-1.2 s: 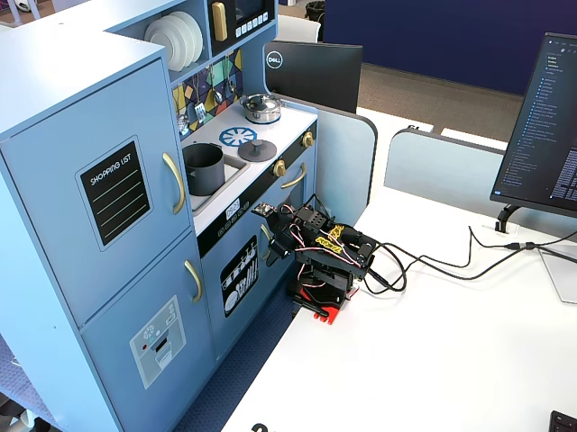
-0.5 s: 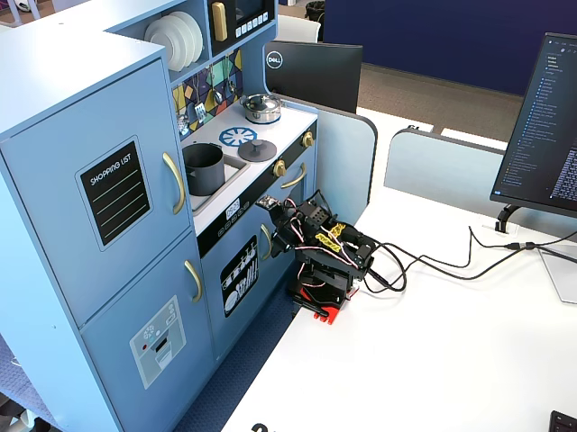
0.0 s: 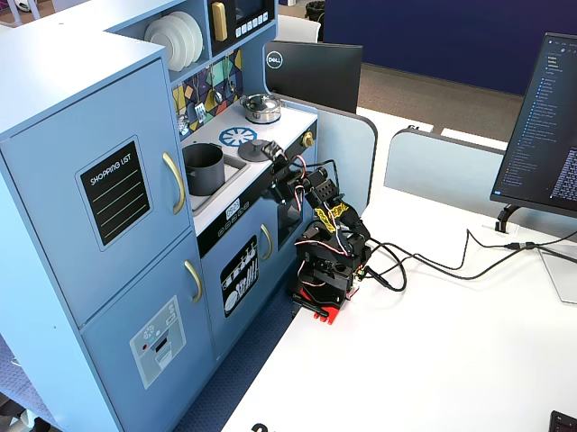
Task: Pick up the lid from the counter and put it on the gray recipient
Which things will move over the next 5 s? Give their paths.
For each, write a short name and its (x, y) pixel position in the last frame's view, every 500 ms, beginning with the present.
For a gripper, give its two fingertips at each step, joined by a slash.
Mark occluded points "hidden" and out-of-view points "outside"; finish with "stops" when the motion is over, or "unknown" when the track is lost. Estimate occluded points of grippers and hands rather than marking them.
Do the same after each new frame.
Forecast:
gray round lid: (257, 150) (257, 150) (257, 150) (257, 150) (257, 150) (258, 149) (259, 145) (248, 132) (222, 131) (206, 142) (201, 151)
black robot gripper: (261, 195)/(263, 195) (267, 162)/(270, 161) (264, 154)/(274, 152) (252, 148)/(273, 144) (244, 146)/(266, 141) (249, 145)/(263, 141) (254, 140)/(262, 138) (244, 127)/(252, 125) (218, 126)/(225, 123) (201, 137)/(206, 133) (194, 147)/(199, 142)

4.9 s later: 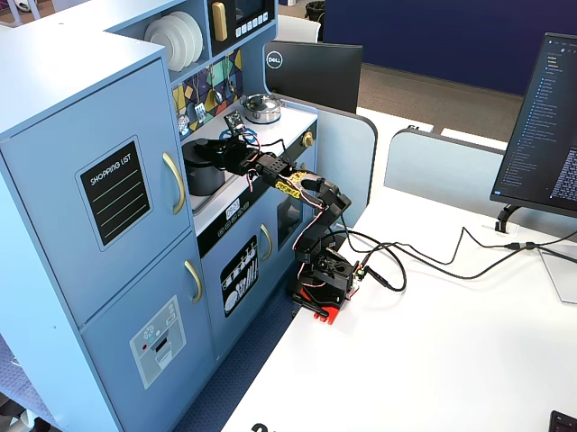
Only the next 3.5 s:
black robot gripper: (194, 147)/(199, 142) (193, 149)/(198, 143) (193, 154)/(206, 146) (192, 154)/(212, 140) (240, 184)/(247, 178) (256, 214)/(259, 211) (261, 241)/(264, 241) (266, 269)/(269, 270)

